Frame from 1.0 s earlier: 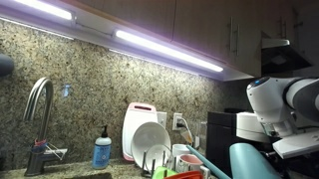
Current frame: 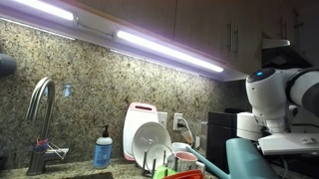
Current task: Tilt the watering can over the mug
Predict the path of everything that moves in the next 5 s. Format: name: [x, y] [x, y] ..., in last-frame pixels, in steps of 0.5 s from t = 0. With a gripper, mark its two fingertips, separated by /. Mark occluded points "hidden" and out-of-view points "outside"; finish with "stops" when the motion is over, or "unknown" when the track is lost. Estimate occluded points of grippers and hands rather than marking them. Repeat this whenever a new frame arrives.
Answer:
teal watering can: [245, 167] [243, 167] [241, 167] [239, 168] [236, 169] [235, 169] [235, 169] [232, 169] [232, 169] [236, 170] [236, 170]
gripper: [286, 166]/[283, 166] [285, 167]/[283, 167] [284, 169]/[282, 169] [280, 167]/[278, 167] [279, 173]/[277, 173] [279, 173]/[277, 173] [285, 174]/[273, 173] [295, 174]/[266, 173] [297, 174]/[266, 177] [310, 177]/outside [304, 171]/outside

